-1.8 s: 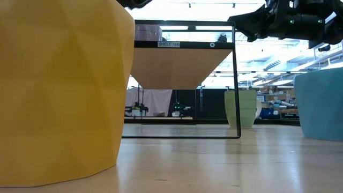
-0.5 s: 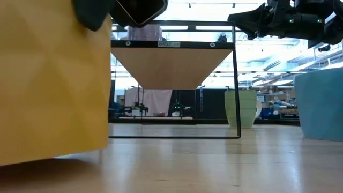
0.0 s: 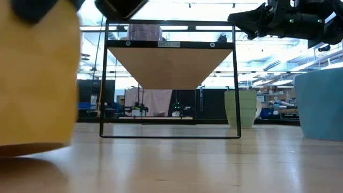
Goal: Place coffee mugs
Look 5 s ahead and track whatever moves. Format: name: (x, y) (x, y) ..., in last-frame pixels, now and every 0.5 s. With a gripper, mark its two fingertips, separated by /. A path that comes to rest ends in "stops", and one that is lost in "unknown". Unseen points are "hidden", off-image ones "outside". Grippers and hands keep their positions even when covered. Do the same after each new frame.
yellow faceted mug: (31, 71) (23, 49) (18, 31) (44, 23) (89, 20) (126, 17) (134, 18) (139, 19) (141, 20) stops
robot's left gripper: (37, 31)/(40, 27) outside outside outside outside outside outside (142, 5)/(142, 4) (142, 8)/(142, 5) (143, 12)/(143, 6) (140, 10)/(142, 3)
robot's right gripper: (229, 16)/(228, 18) (229, 17)/(228, 19) (229, 19)/(228, 21) (229, 22)/(227, 24) (229, 26)/(227, 28) stops

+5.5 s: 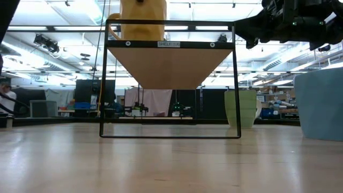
light green mug: (242, 108) (242, 108) (242, 108) (242, 108) (242, 108) (242, 108) (242, 108) (242, 108) (242, 108) (239, 104) (228, 84)
robot's left gripper: (141, 11)/(143, 4) (142, 13)/(144, 3) outside outside outside outside outside (95, 12)/(92, 10) (95, 19)/(92, 17) (96, 20)/(94, 18) (97, 21)/(95, 20)
robot's right gripper: (230, 24)/(228, 27) (230, 25)/(228, 28) (230, 26)/(228, 28) (230, 25)/(228, 28) (231, 23)/(229, 25) (231, 24)/(229, 27) (224, 46)/(223, 49) (223, 64)/(224, 65) (244, 81)/(241, 81) (249, 102)/(245, 101) (247, 98)/(246, 98)

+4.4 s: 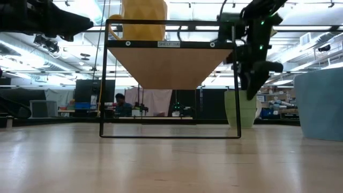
light green mug: (242, 108) (230, 88) (219, 68) (207, 47) hidden hidden hidden hidden hidden hidden hidden
robot's right gripper: (248, 99)/(244, 97) (248, 104)/(248, 103) (225, 65)/(224, 65) (205, 49)/(204, 50) (193, 56)/(193, 57) (191, 60)/(191, 61) (191, 60)/(190, 61) (192, 61)/(191, 62) (190, 62)/(189, 63) stops

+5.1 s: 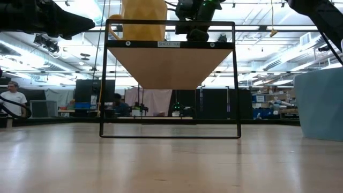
robot's left gripper: (97, 21)/(95, 19) (97, 21)/(95, 19) (97, 21)/(95, 19) (97, 21)/(95, 19) (97, 23)/(95, 21) (97, 23)/(95, 21) (97, 18)/(95, 17) (96, 11)/(95, 10) (95, 7)/(94, 6) stops
robot's right gripper: (188, 62)/(187, 62) (188, 61)/(187, 61) (187, 55)/(186, 53) (188, 32)/(187, 33) (206, 25)/(204, 30) (221, 28)/(218, 34) (253, 40)/(249, 45) (288, 54)/(280, 63) (310, 66)/(301, 71) (323, 55)/(314, 65) (337, 52)/(323, 62)

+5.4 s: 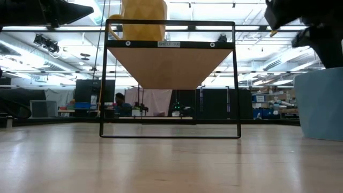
light blue faceted mug: (325, 104) (325, 103) (310, 91) (252, 66) (221, 51) (205, 53) hidden hidden hidden hidden hidden
robot's left gripper: (95, 7)/(94, 6) (95, 7)/(94, 6) (95, 7)/(94, 6) (95, 7)/(94, 6) (96, 12)/(96, 11) stops
robot's right gripper: outside/(336, 76) outside (320, 84)/(317, 84) (259, 62)/(257, 62) (228, 48)/(226, 48) (205, 49)/(203, 49) (196, 55)/(195, 55) (191, 55)/(189, 55) (192, 55)/(189, 54) (190, 53)/(188, 52) (189, 51)/(185, 49)

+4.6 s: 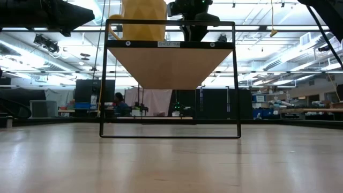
robot's left gripper: (96, 13)/(95, 10) (96, 13)/(95, 10) (96, 14)/(95, 11) (97, 15)/(95, 12) (96, 12)/(95, 9) outside outside stops
robot's right gripper: (190, 52)/(188, 52) (188, 48)/(183, 46) (195, 31)/(192, 31) (208, 20)/(206, 25) (225, 8)/(222, 17) (251, 0)/(244, 18) outside/(288, 5) outside outside outside outside

